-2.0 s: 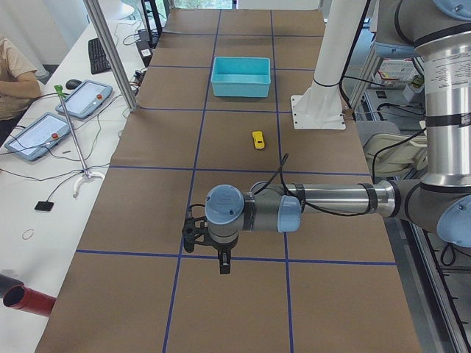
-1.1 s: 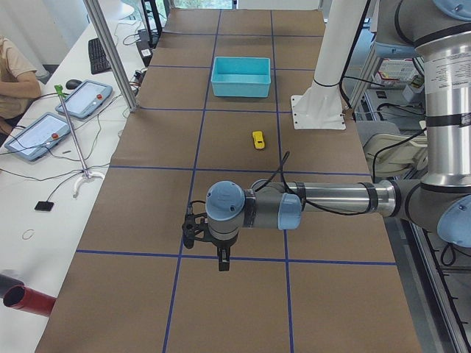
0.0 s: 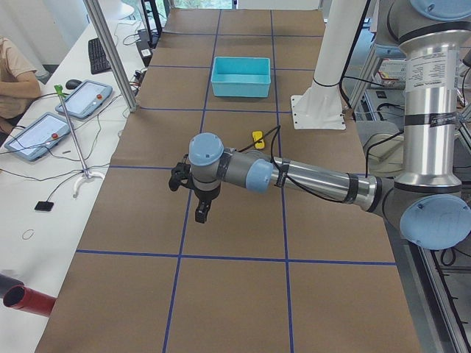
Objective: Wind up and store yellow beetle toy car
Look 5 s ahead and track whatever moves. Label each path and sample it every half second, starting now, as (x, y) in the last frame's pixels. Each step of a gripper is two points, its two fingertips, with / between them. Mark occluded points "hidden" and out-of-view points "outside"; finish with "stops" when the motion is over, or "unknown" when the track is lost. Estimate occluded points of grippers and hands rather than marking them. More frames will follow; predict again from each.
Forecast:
robot's left gripper: (204, 221)/(212, 198) (198, 172)/(212, 155) (207, 141)/(223, 129) (216, 129)/(232, 118) (224, 120)/(243, 116) (245, 121)/(263, 118) (253, 125)/(270, 123) (250, 128)/(267, 127) (250, 131)/(267, 130) (250, 133)/(267, 133) (250, 134)/(265, 134)

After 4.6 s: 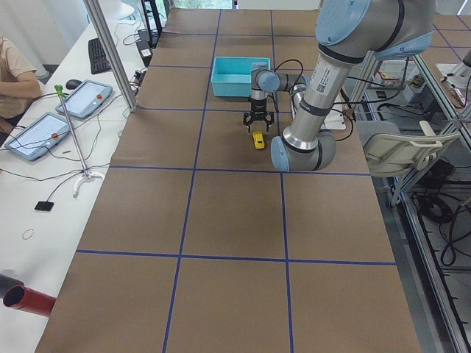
yellow beetle toy car: (258, 140) (258, 140) (258, 140) (258, 139) (246, 137) (230, 136) (231, 142) (230, 149) (229, 156) (229, 159) (228, 160)
robot's left gripper: (250, 133)/(266, 133) (250, 135)/(265, 134) (252, 136)/(266, 135) (254, 136)/(263, 135) (241, 133)/(250, 132) (224, 130)/(234, 130) (226, 135)/(235, 135) (225, 143)/(235, 143) (225, 150)/(235, 150) (225, 152)/(235, 153) (225, 154)/(235, 154)

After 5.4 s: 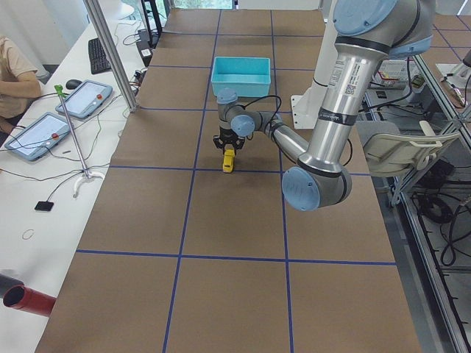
yellow beetle toy car: (228, 161) (229, 163) (229, 164) (229, 167) (230, 170) (231, 173) (232, 176) (232, 178) (232, 181) (231, 183) (231, 185)
robot's left gripper: (225, 154)/(235, 154) (225, 155)/(235, 156) (225, 157)/(235, 158) (226, 161)/(236, 162) (226, 164)/(236, 164) (227, 166)/(237, 167) (229, 169)/(239, 170) (229, 171)/(239, 172) (228, 173)/(238, 174) (227, 176)/(238, 177) (227, 178)/(237, 179)

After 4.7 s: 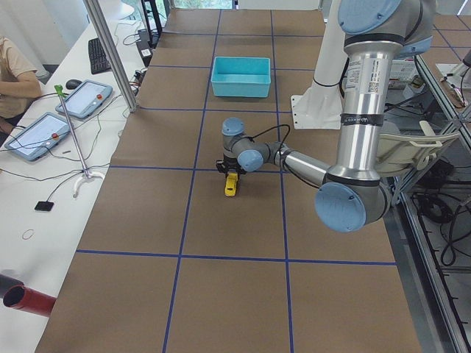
yellow beetle toy car: (231, 185) (231, 186) (230, 188) (230, 190) (230, 192) (230, 194) hidden hidden hidden hidden (242, 121)
robot's left gripper: (227, 177)/(238, 178) (227, 179)/(237, 180) (227, 181)/(237, 182) (227, 183)/(237, 184) (226, 185)/(237, 186) (226, 187)/(236, 188) (222, 187)/(237, 188) (219, 186)/(239, 188) stops

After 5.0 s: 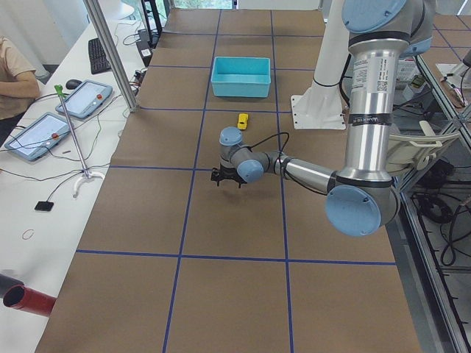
robot's left gripper: (217, 185)/(237, 187) (211, 186)/(230, 179) (198, 195)/(214, 180) (200, 235)/(211, 213) (218, 254)/(221, 228) (220, 259)/(223, 232) (219, 259)/(222, 232) (218, 257)/(221, 230) (219, 257)/(222, 230) (222, 261)/(224, 234) (219, 262)/(221, 235)
robot's right gripper: (235, 9)/(237, 2) outside (215, 6)/outside (217, 29)/(208, 23) (228, 51)/(215, 46) (241, 71)/(225, 67) (240, 89)/(224, 86) (241, 95)/(225, 92) (252, 101)/(236, 100) (248, 108)/(232, 106) (248, 112)/(232, 110)

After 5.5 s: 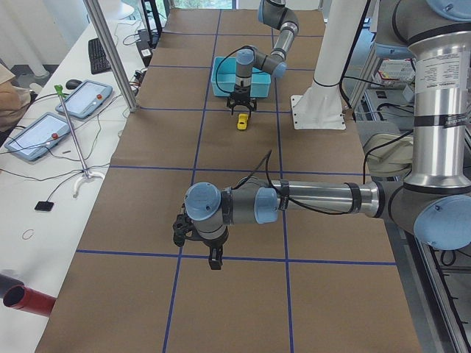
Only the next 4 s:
yellow beetle toy car: (242, 121) (242, 121) (238, 113) (232, 101) (225, 88) (229, 78) (233, 68) (236, 67) (238, 75)
robot's right gripper: (249, 118)/(233, 116) (249, 120)/(233, 118) (244, 122)/(236, 120) (243, 116)/(235, 115) (227, 80)/(220, 79) (225, 53)/(218, 52) (237, 58)/(230, 57) (239, 71)/(232, 71) (241, 77)/(235, 77)

